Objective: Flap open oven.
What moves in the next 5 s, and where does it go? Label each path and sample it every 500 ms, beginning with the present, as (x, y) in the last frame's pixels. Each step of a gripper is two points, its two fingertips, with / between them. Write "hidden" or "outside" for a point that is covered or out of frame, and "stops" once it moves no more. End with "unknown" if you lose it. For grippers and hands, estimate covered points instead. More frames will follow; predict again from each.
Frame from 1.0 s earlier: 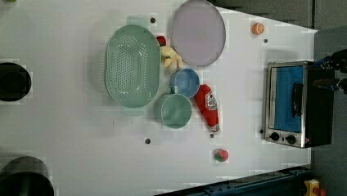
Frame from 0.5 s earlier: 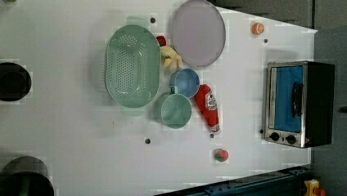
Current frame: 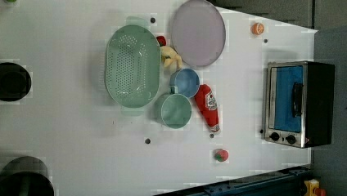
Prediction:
blue oven door with black handle: (287, 99) (287, 99) (287, 99) (287, 99) (287, 99) (287, 99) (287, 99) (284, 99) (279, 99) (269, 98) (261, 98)
robot gripper: outside (323, 124)/(320, 119) (326, 125)/(325, 121) (326, 113)/(326, 111) (311, 110)/(311, 108) (300, 106)/(300, 105) (295, 104)/(295, 103) (287, 103)/(287, 101) (274, 101)/(274, 99) (258, 101)/(258, 99) (247, 101)/(247, 99)

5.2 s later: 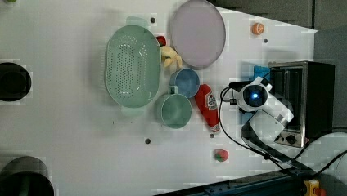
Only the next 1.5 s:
robot gripper: (244, 101)/(244, 99) (249, 88)/(249, 85) (285, 77)/(287, 70) (333, 92)/(332, 85)

